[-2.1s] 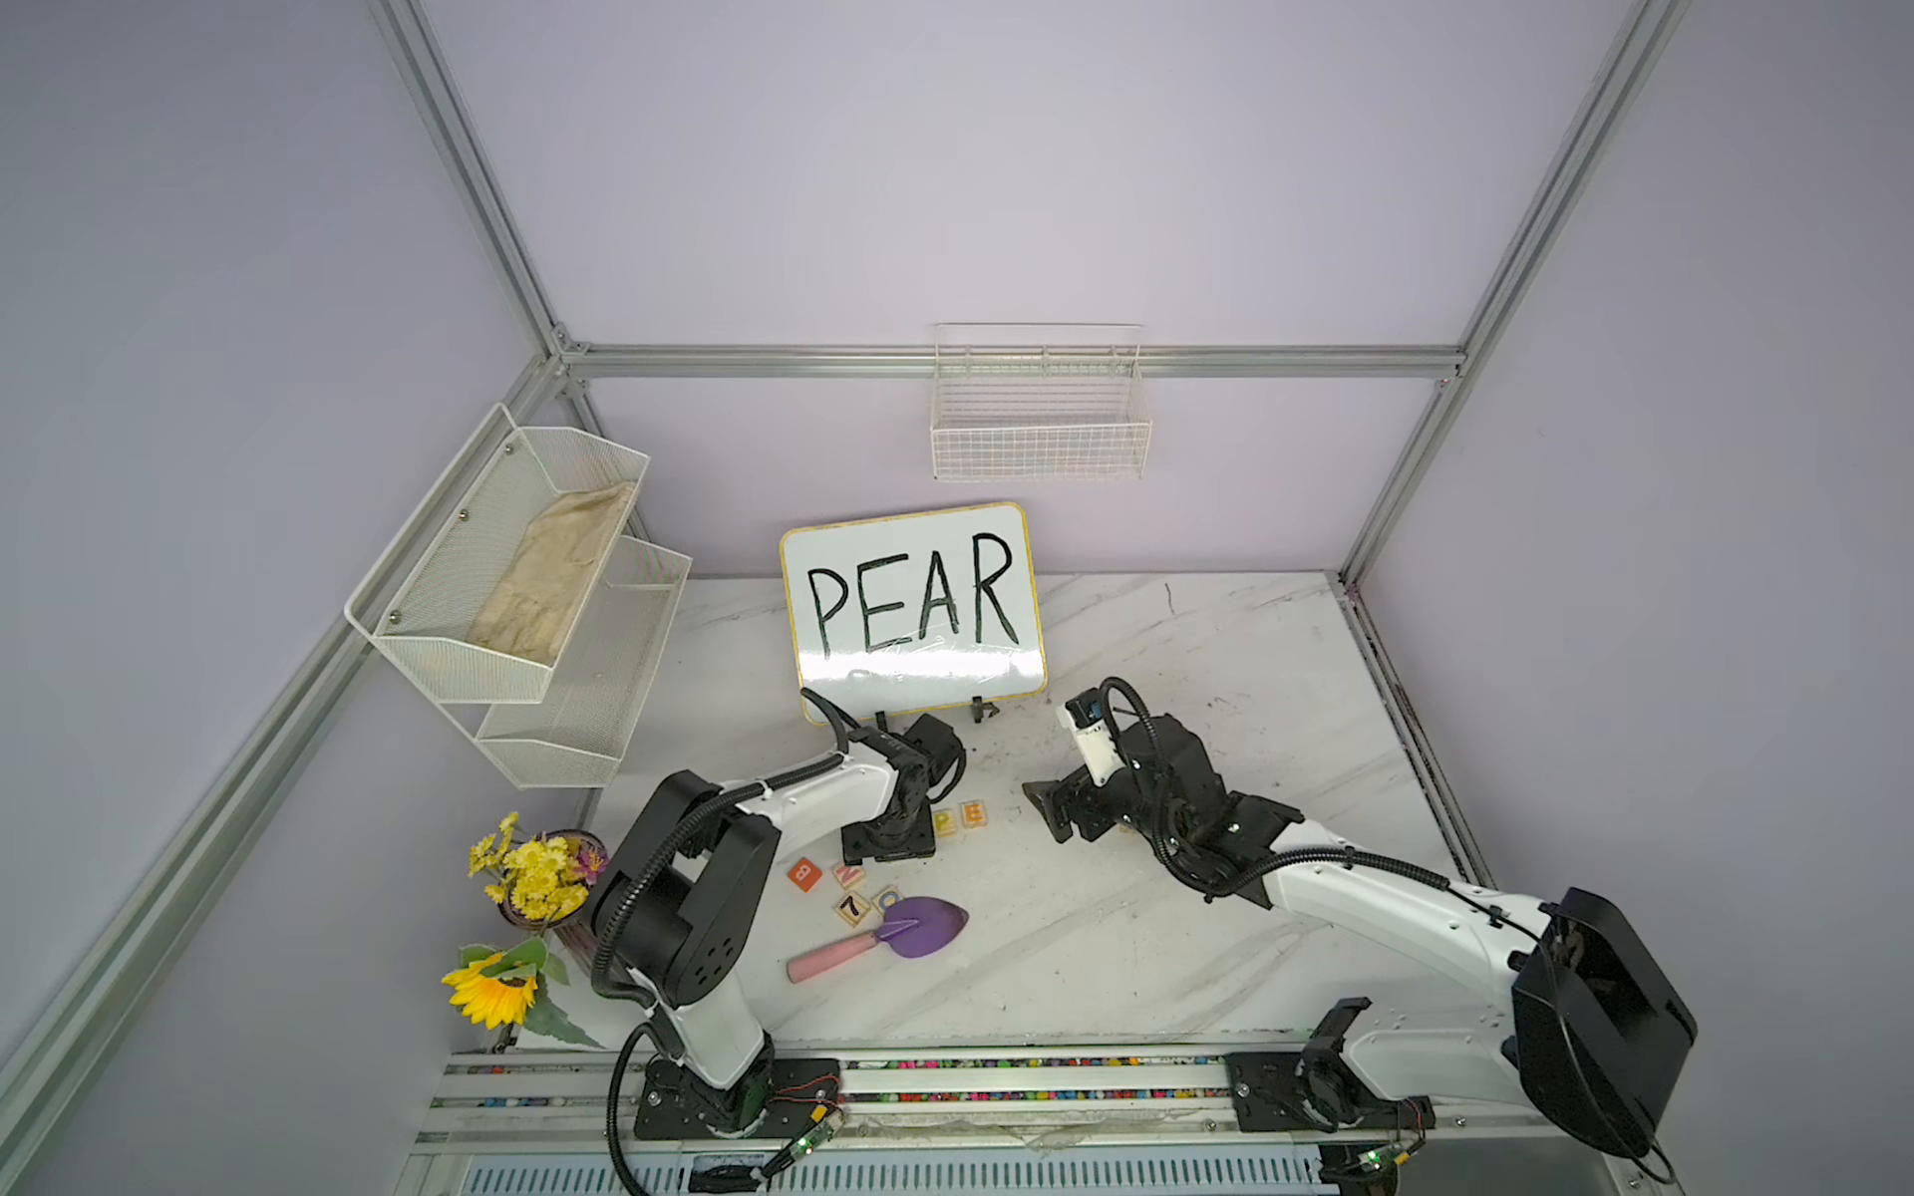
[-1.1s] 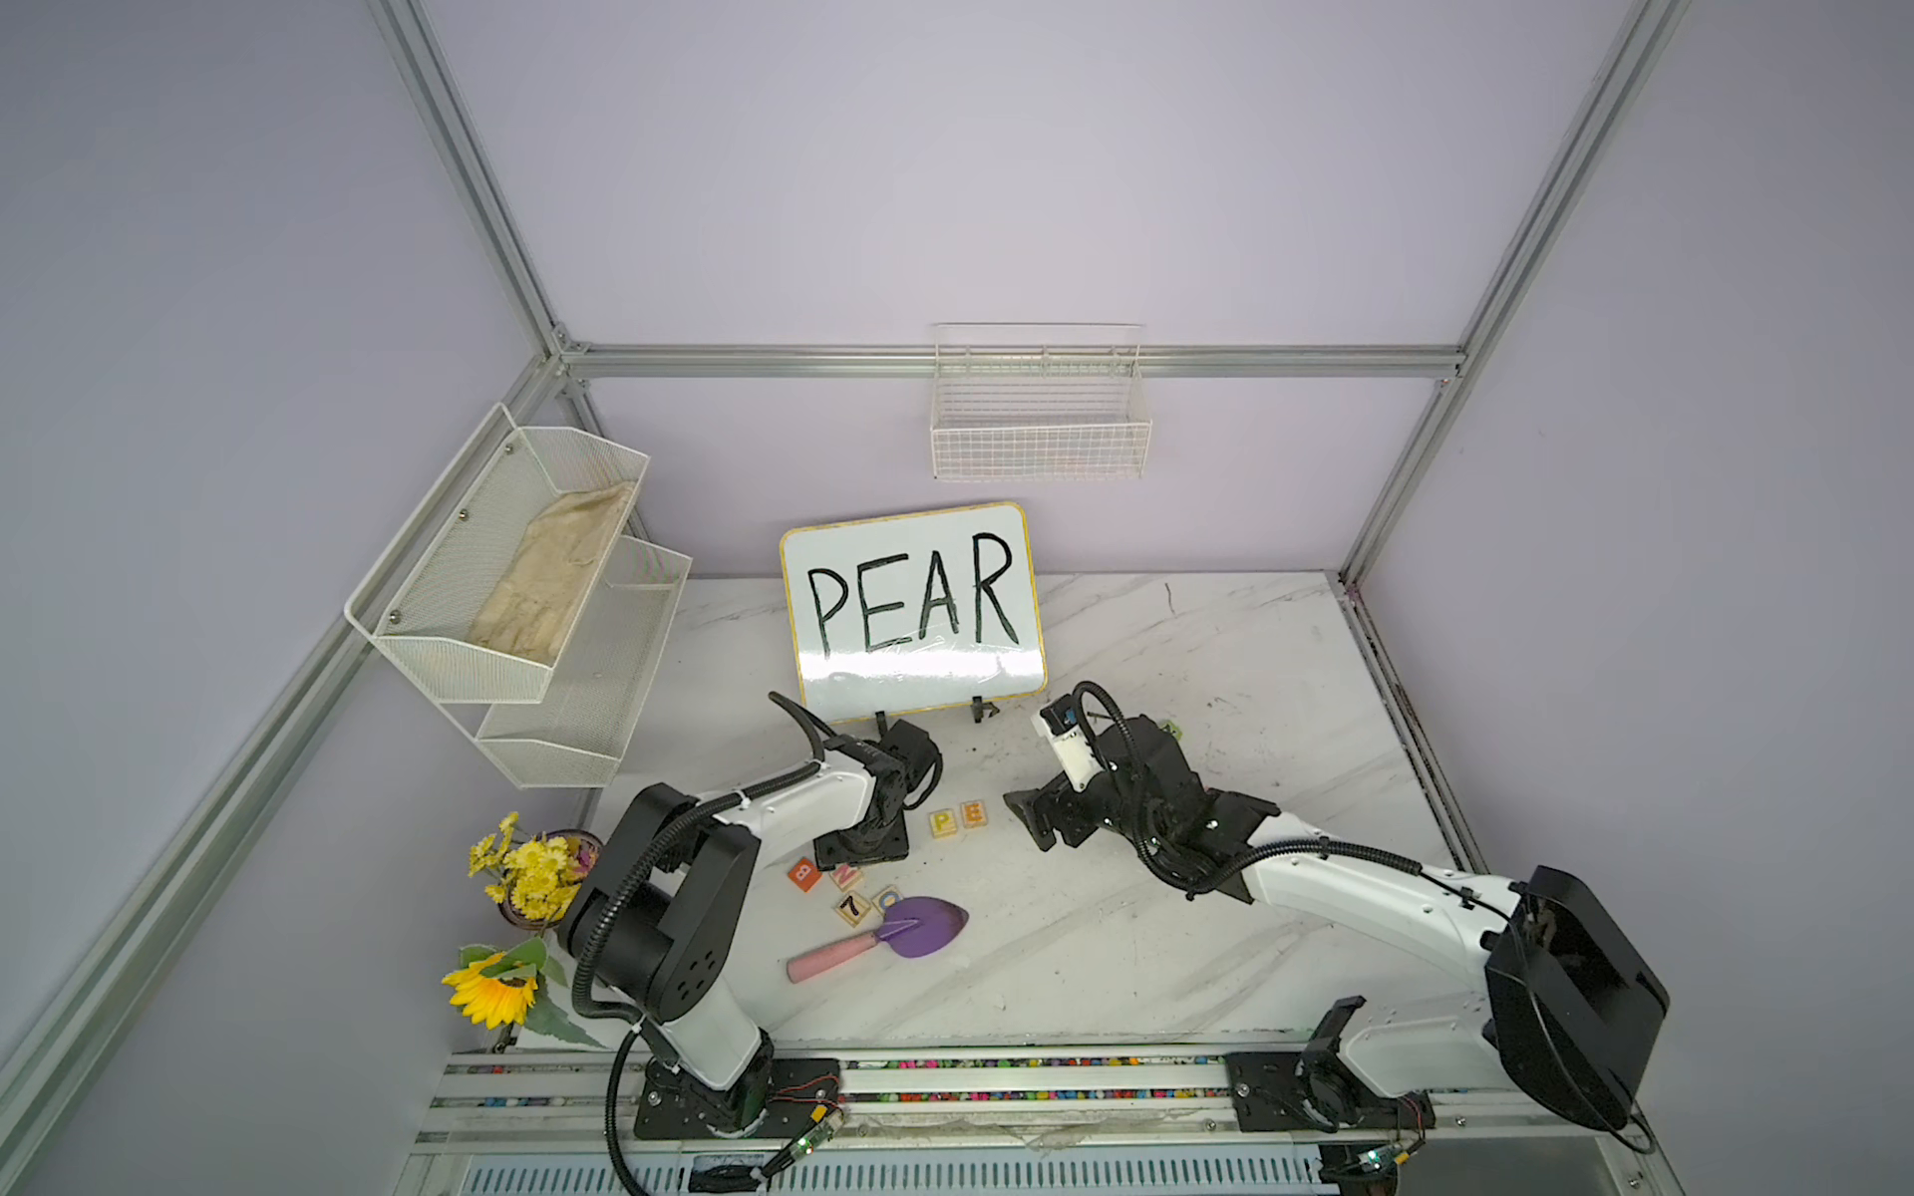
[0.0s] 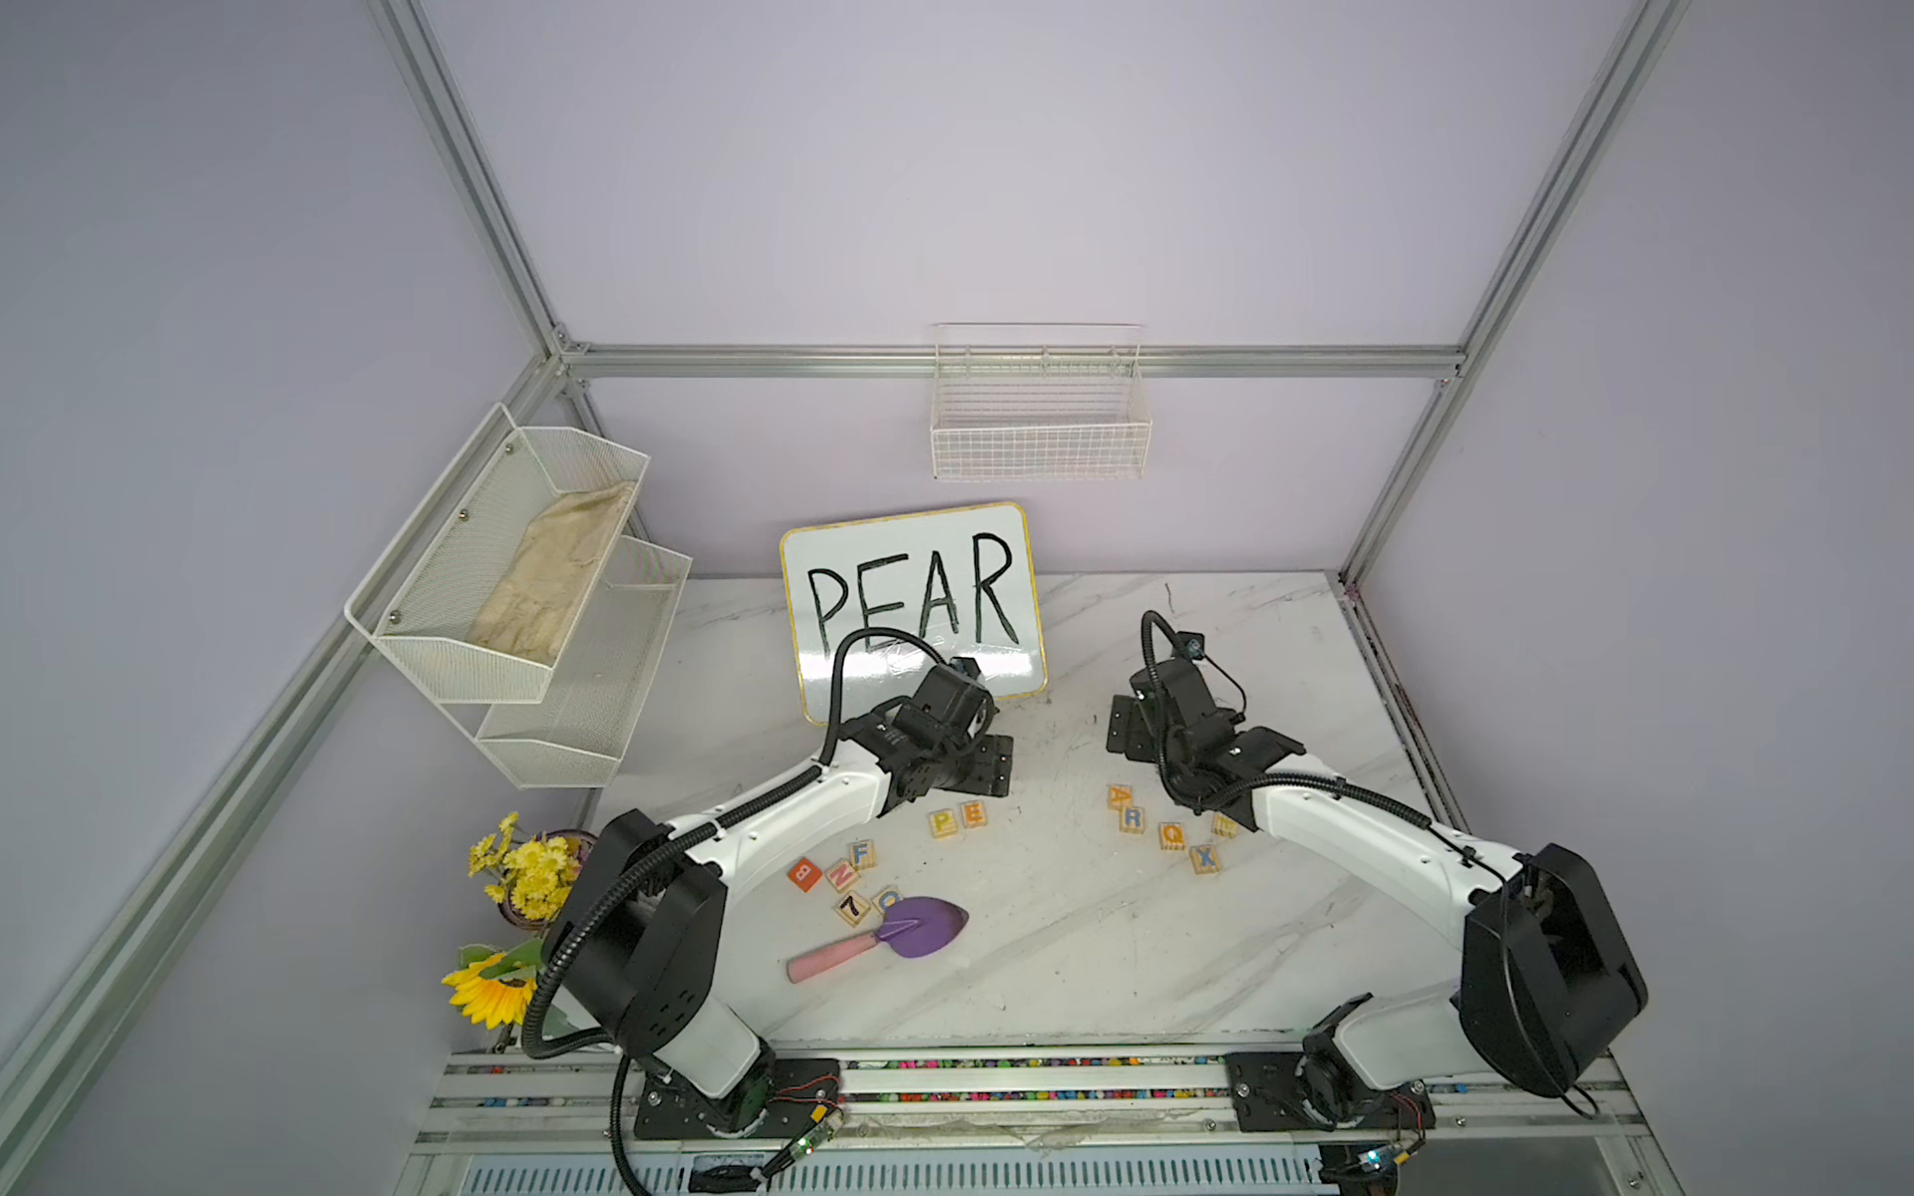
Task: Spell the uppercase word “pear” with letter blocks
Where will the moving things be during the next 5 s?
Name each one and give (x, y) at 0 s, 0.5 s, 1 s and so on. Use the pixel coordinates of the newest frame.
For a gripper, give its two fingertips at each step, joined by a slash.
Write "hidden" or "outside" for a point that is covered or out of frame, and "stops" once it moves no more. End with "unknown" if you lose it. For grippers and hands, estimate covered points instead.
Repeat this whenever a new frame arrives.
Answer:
robot's left gripper: (954, 759)/(1012, 766) (1018, 745)/(1084, 763) (1015, 773)/(1082, 796) (1004, 776)/(1073, 794) (998, 779)/(1067, 796) (993, 785)/(1062, 801) (991, 790)/(1060, 806) (987, 789)/(1057, 805) (984, 788)/(1053, 804) (973, 785)/(1044, 800) (947, 760)/(1019, 765)
robot's right gripper: (1121, 710)/(1194, 719) (1106, 742)/(1175, 753) (1098, 762)/(1162, 772) (1096, 786)/(1150, 790) (1100, 800)/(1144, 801) (1101, 789)/(1135, 789) (1101, 790)/(1134, 789) (1103, 794)/(1135, 793) (1105, 796)/(1129, 795) (1105, 796)/(1128, 794) (1060, 777)/(1079, 766)

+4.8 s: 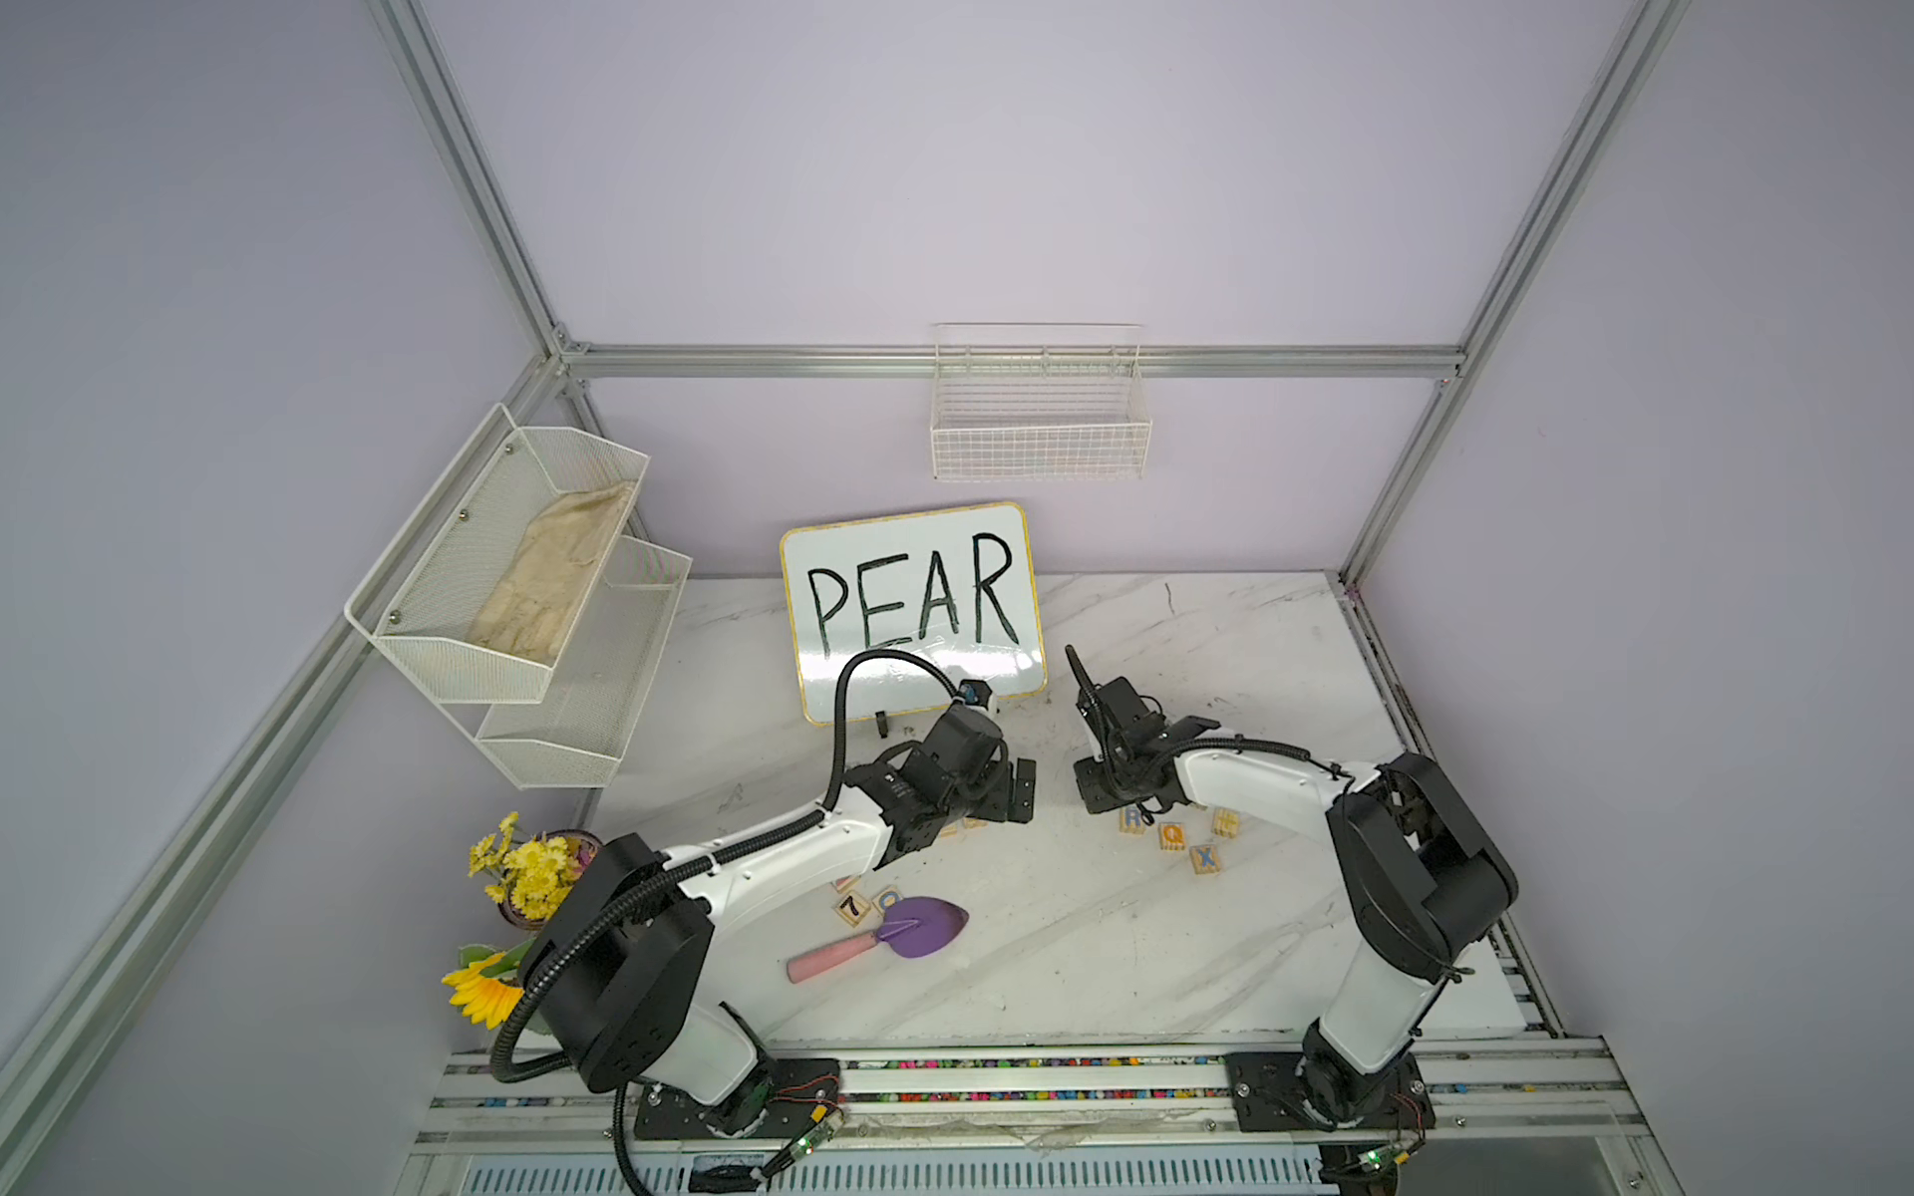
robot's left gripper: (961, 769)/(1033, 779) (924, 770)/(998, 772) (912, 768)/(986, 768) (902, 774)/(976, 774) (890, 774)/(966, 772) (884, 782)/(959, 779) (892, 780)/(967, 784) stops
robot's right gripper: (1087, 788)/(1109, 781) (1037, 774)/(1054, 760) (1019, 822)/(1032, 803) (1012, 821)/(1023, 801) (1008, 826)/(1019, 806) (1001, 821)/(1020, 793) (998, 759)/(1039, 741) (1026, 787)/(1067, 799) (1011, 780)/(1041, 802) (1010, 797)/(1039, 820) (1003, 796)/(1032, 819)

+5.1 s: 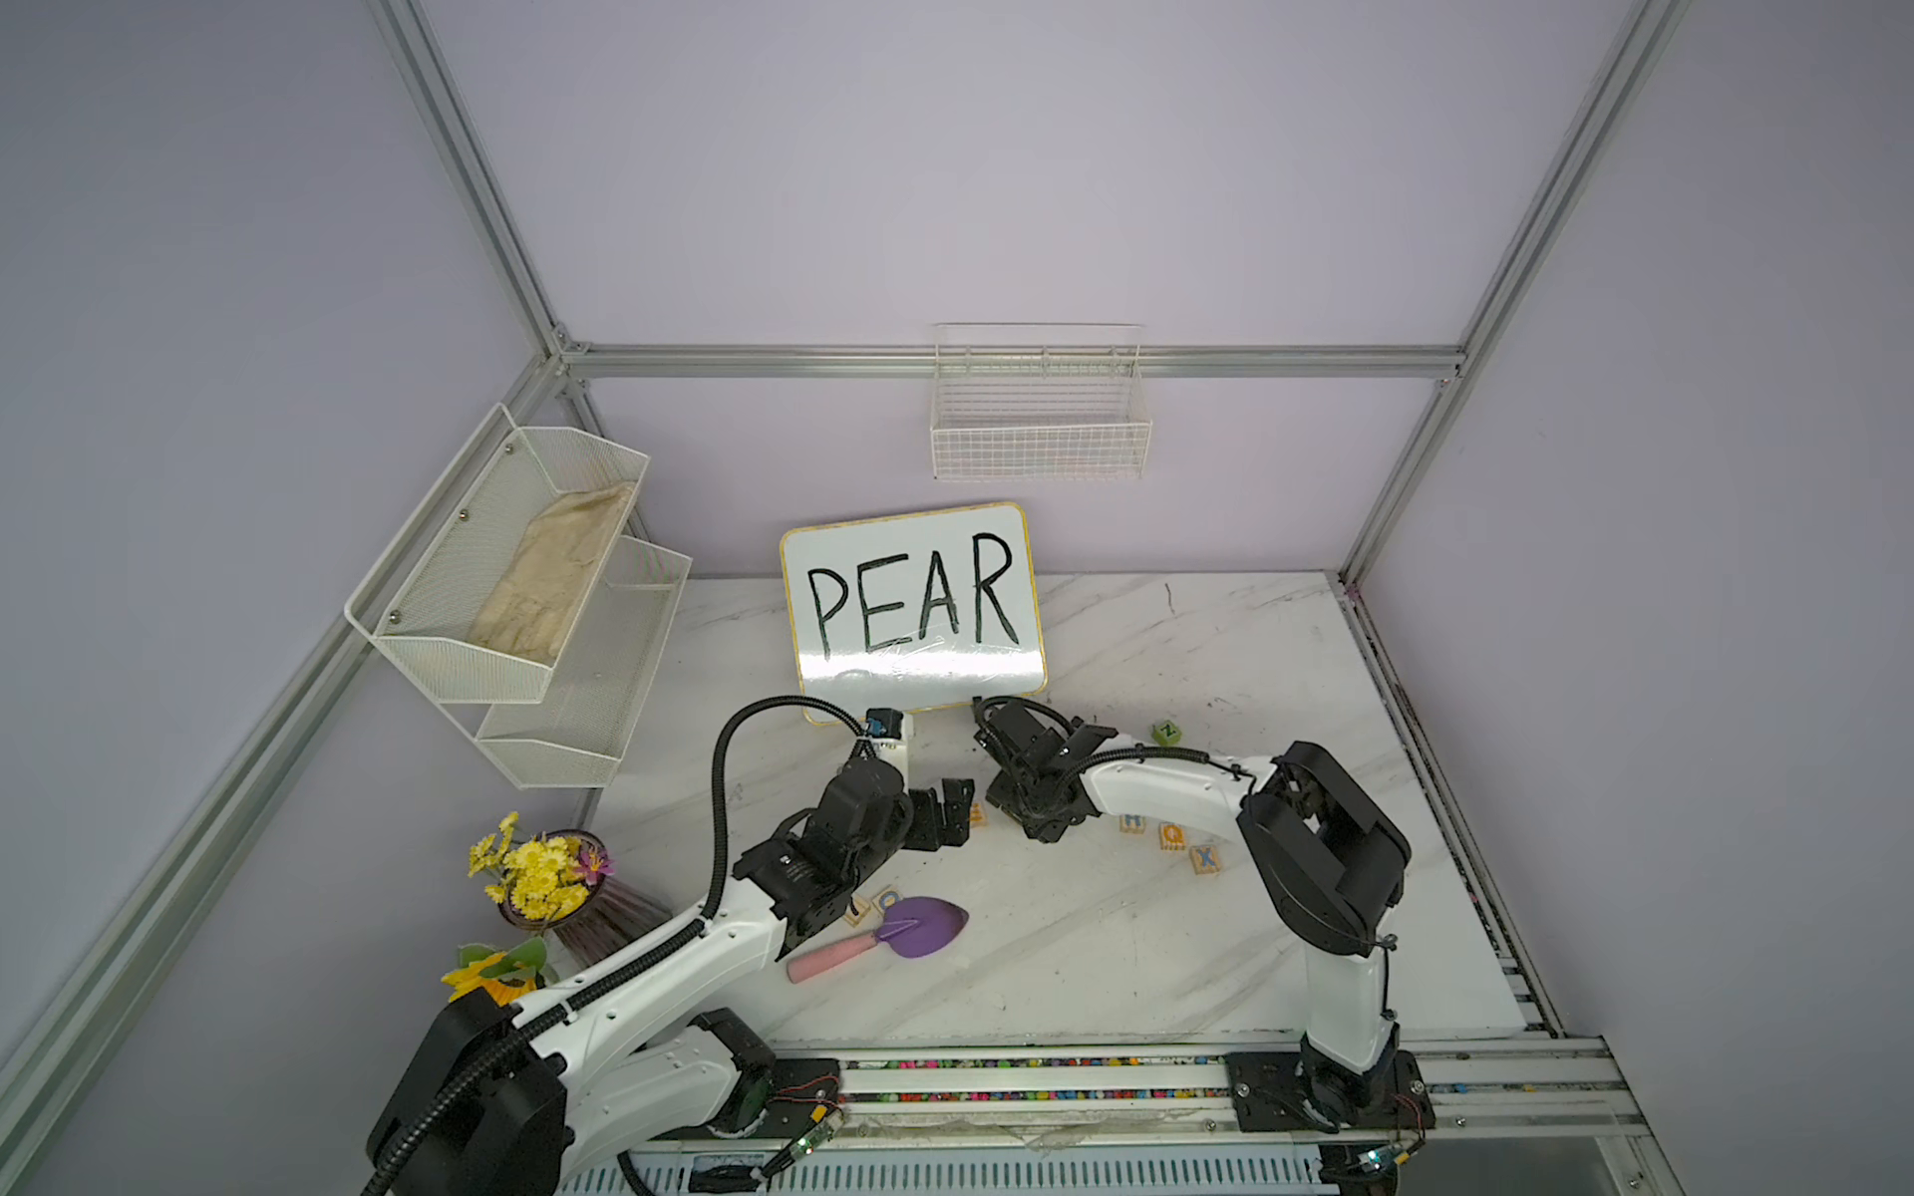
robot's left gripper: (900, 781)/(971, 785) (892, 781)/(964, 784) (892, 782)/(964, 785) (891, 790)/(963, 793) (877, 805)/(950, 808) stops

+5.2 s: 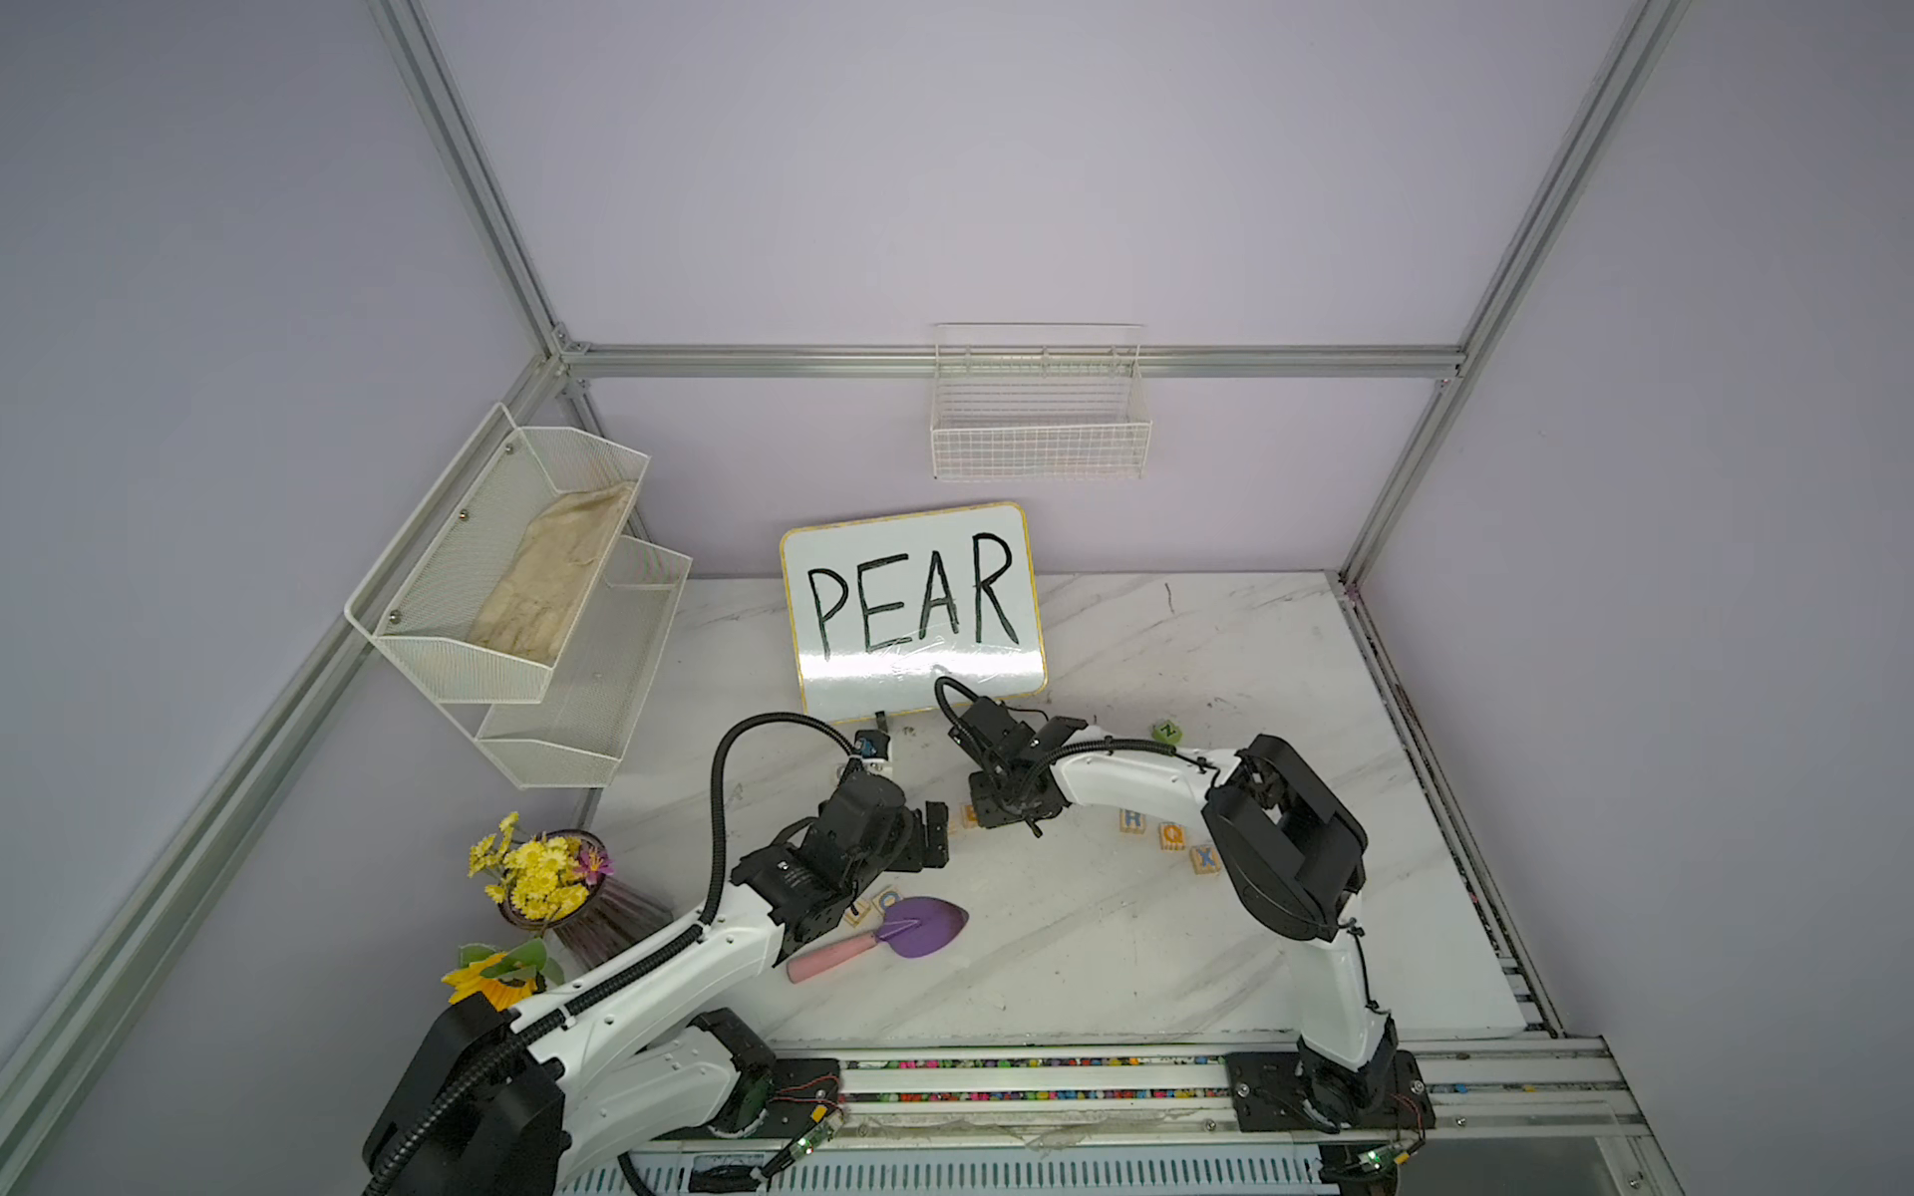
robot's left gripper: (871, 810)/(945, 812) (871, 810)/(945, 812) (871, 812)/(946, 814) (872, 811)/(946, 814) (871, 812)/(946, 814) (871, 812)/(946, 814) (881, 811)/(954, 814) (927, 774)/(997, 780) (981, 778)/(1047, 793) (1007, 787)/(1071, 809) (1010, 789)/(1074, 811)
robot's right gripper: (986, 808)/(1012, 803) (986, 808)/(1011, 803) (985, 808)/(1012, 803) (987, 806)/(1014, 801) (986, 806)/(1014, 800) (978, 782)/(1010, 776) (994, 741)/(1040, 731) (1071, 710)/(1134, 707) (1106, 741)/(1166, 742) (1112, 794)/(1164, 797) (1119, 820)/(1165, 824)

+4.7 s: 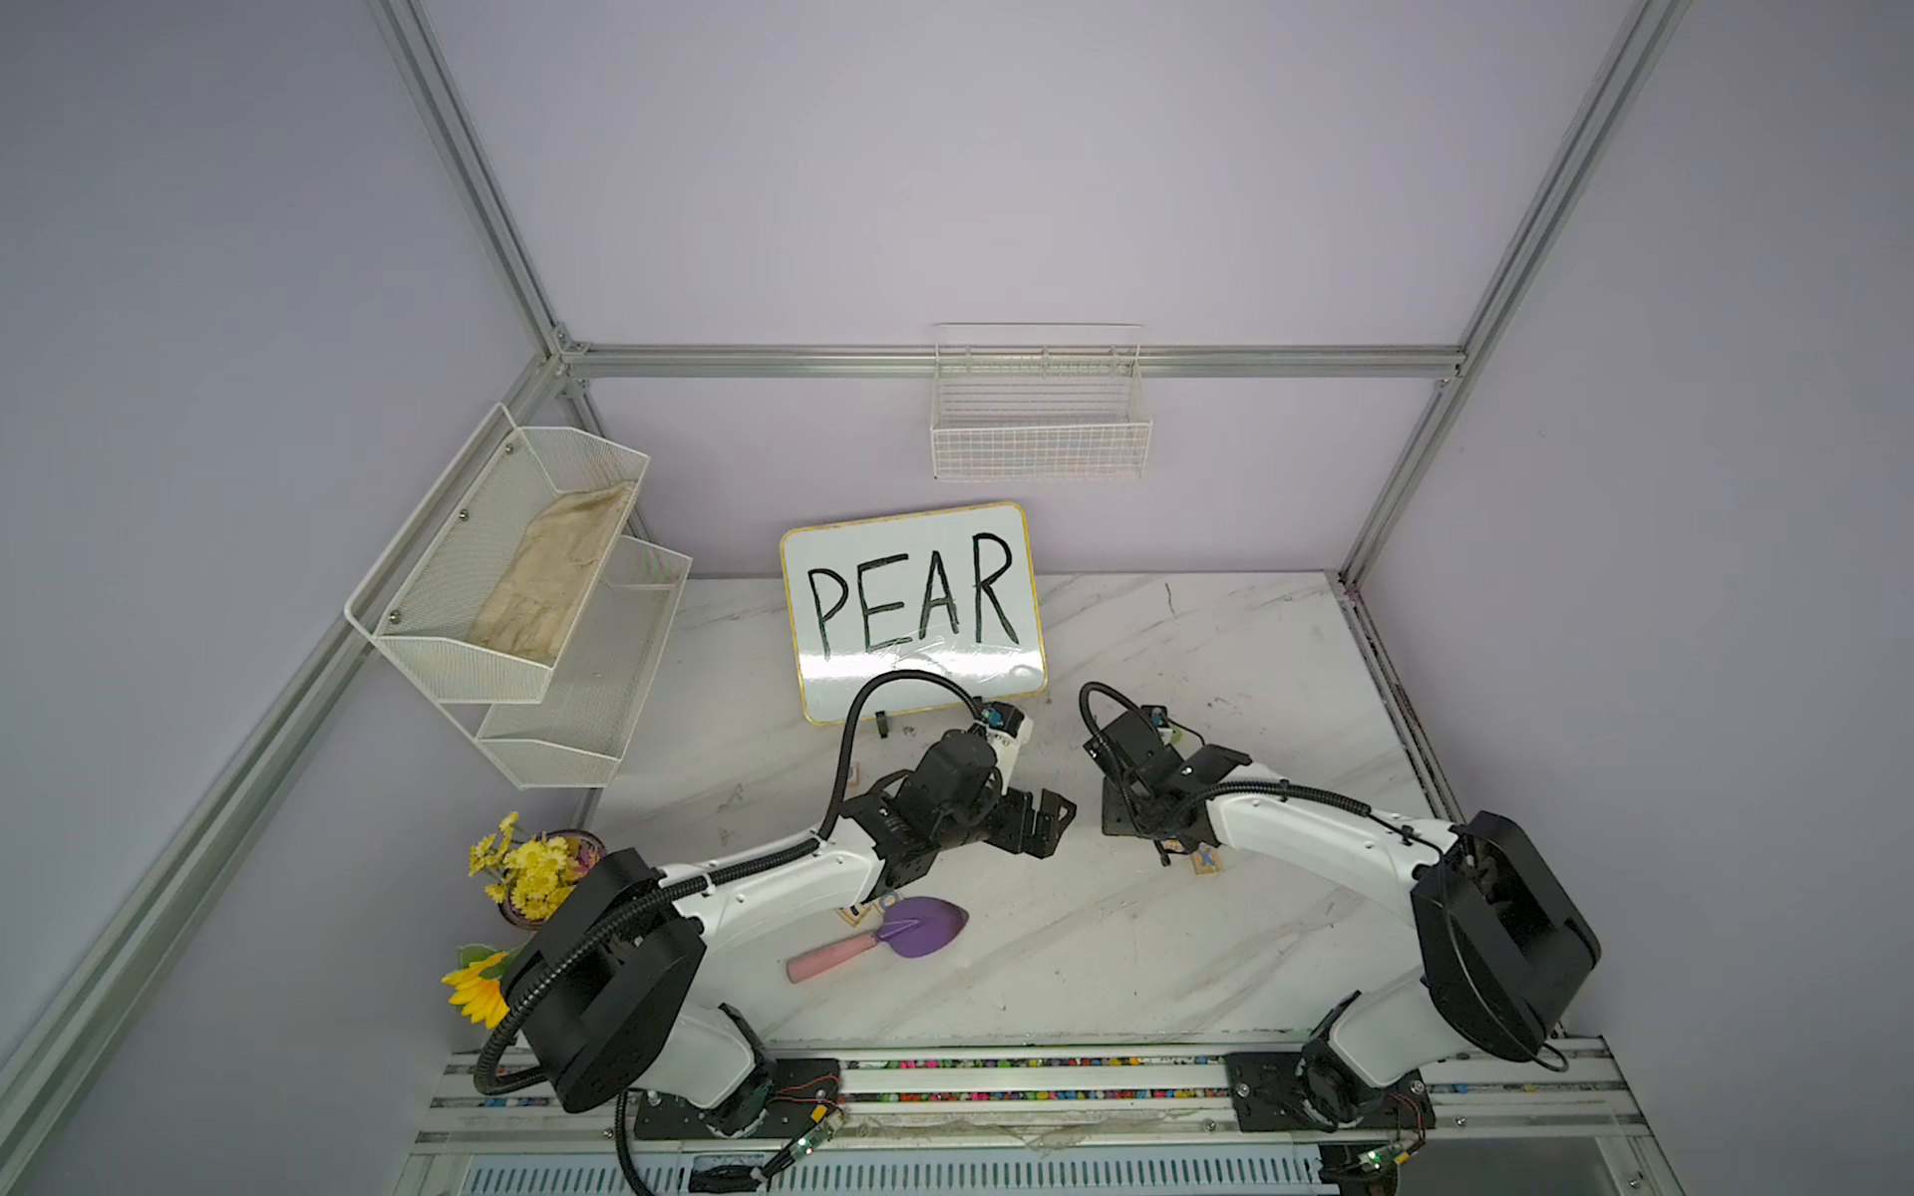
robot's left gripper: (1010, 789)/(1074, 811) (1010, 789)/(1074, 811) (1007, 787)/(1072, 809) (1004, 790)/(1069, 812) (1003, 791)/(1068, 813) (1003, 793)/(1068, 814) (1002, 793)/(1067, 814) (1004, 791)/(1069, 812) (996, 786)/(1063, 806) (974, 750)/(1046, 766) (955, 768)/(1028, 781)
robot's right gripper: (1116, 806)/(1165, 810) (1115, 817)/(1160, 822) (1109, 820)/(1150, 823) (1108, 820)/(1146, 821) (1111, 813)/(1147, 815) (1115, 814)/(1148, 817) (1117, 813)/(1143, 814) (1118, 811)/(1142, 812) (1078, 768)/(1100, 766) (1037, 787)/(1057, 781) (1022, 796)/(1042, 789)

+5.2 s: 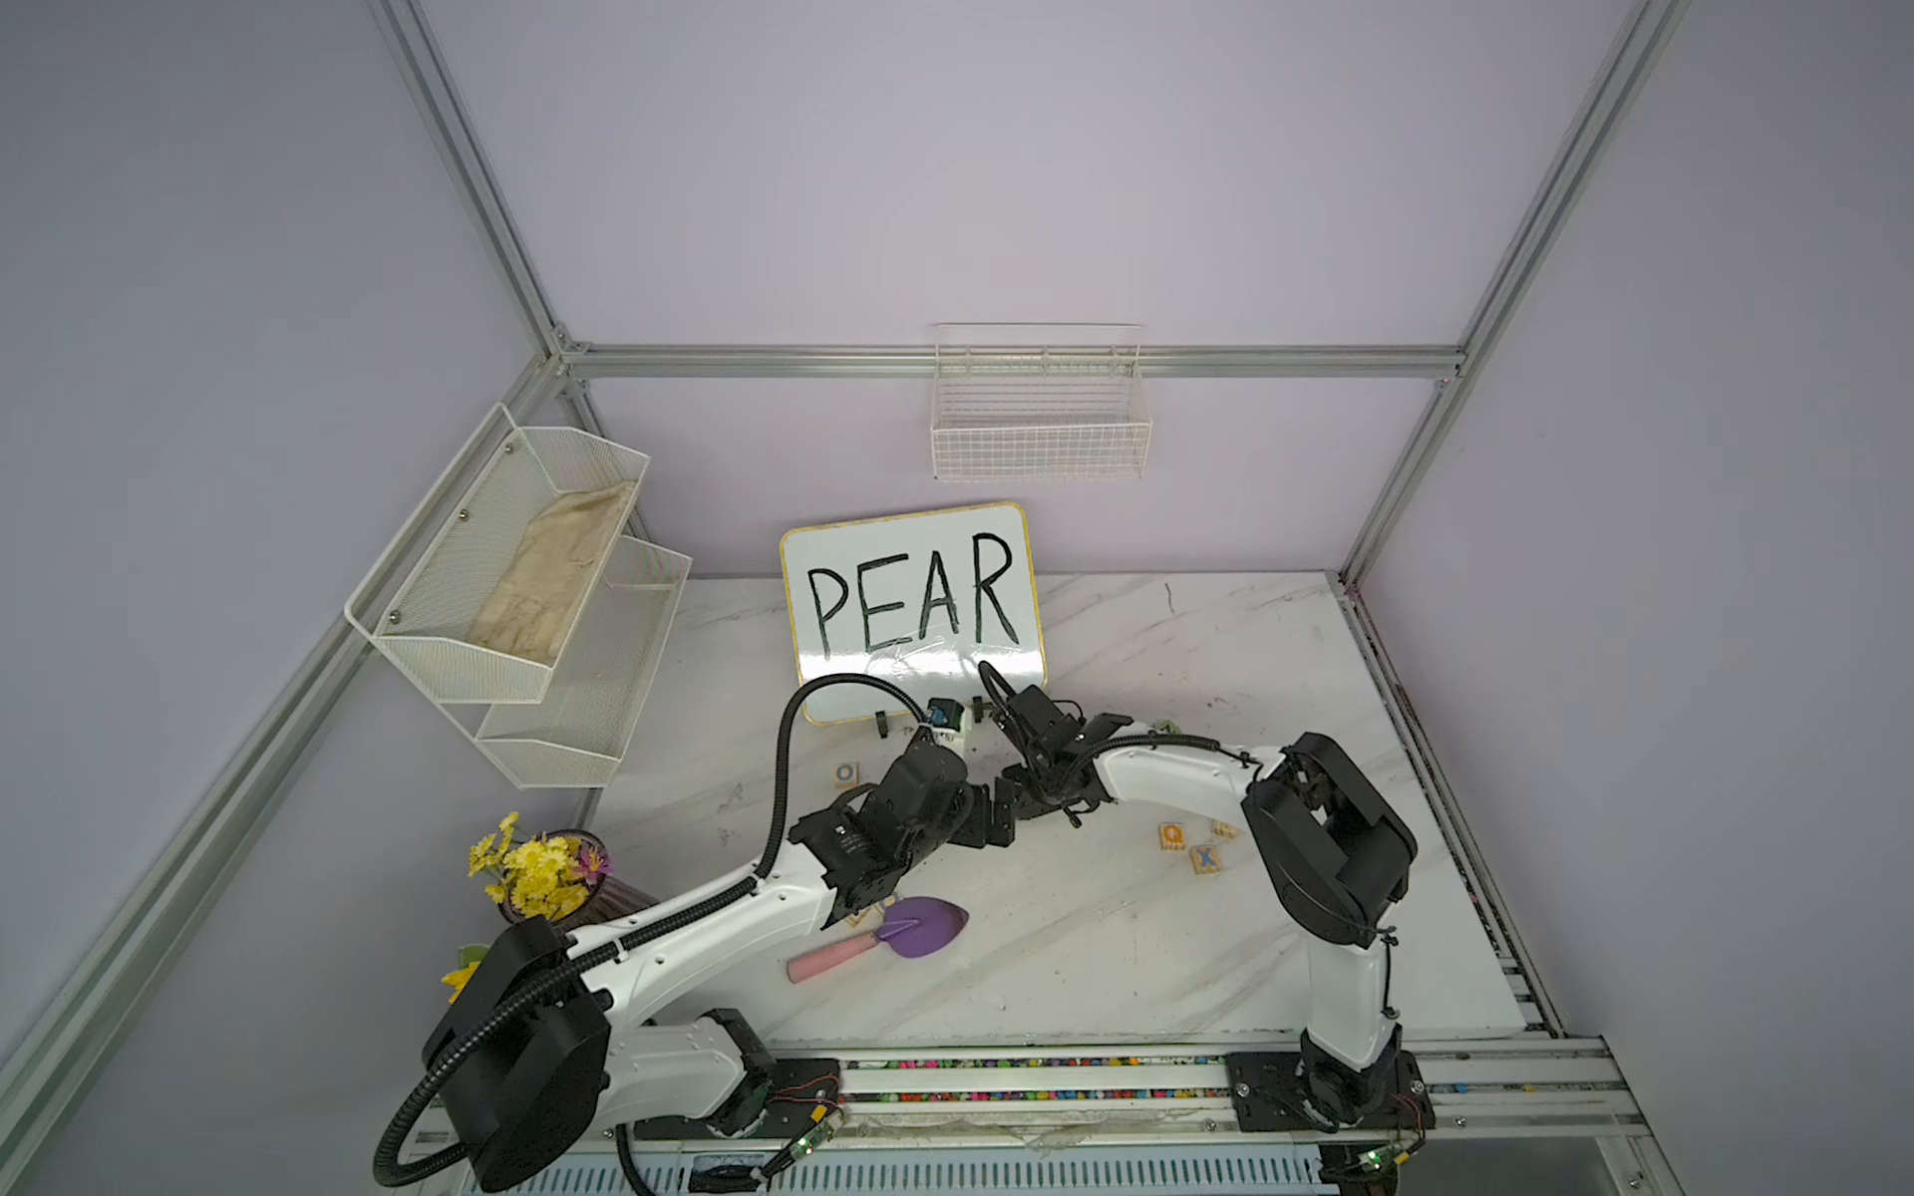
robot's left gripper: (946, 778)/(1019, 790) (944, 779)/(1017, 789) (944, 779)/(1017, 789) (944, 781)/(1017, 791) (944, 781)/(1017, 791) (944, 783)/(1017, 794) (944, 783)/(1017, 794) (944, 783)/(1017, 794) (944, 780)/(1017, 791) (878, 736)/(955, 735) (760, 703)/(838, 682)
robot's right gripper: (1018, 797)/(1038, 790) (1016, 796)/(1036, 789) (1017, 797)/(1037, 790) (1016, 797)/(1038, 789) (1016, 797)/(1039, 789) (1016, 798)/(1041, 790) (1015, 798)/(1042, 790) (1013, 791)/(1045, 782) (1016, 759)/(1060, 747) (1150, 667)/(1227, 668) (1283, 688)/(1361, 717)

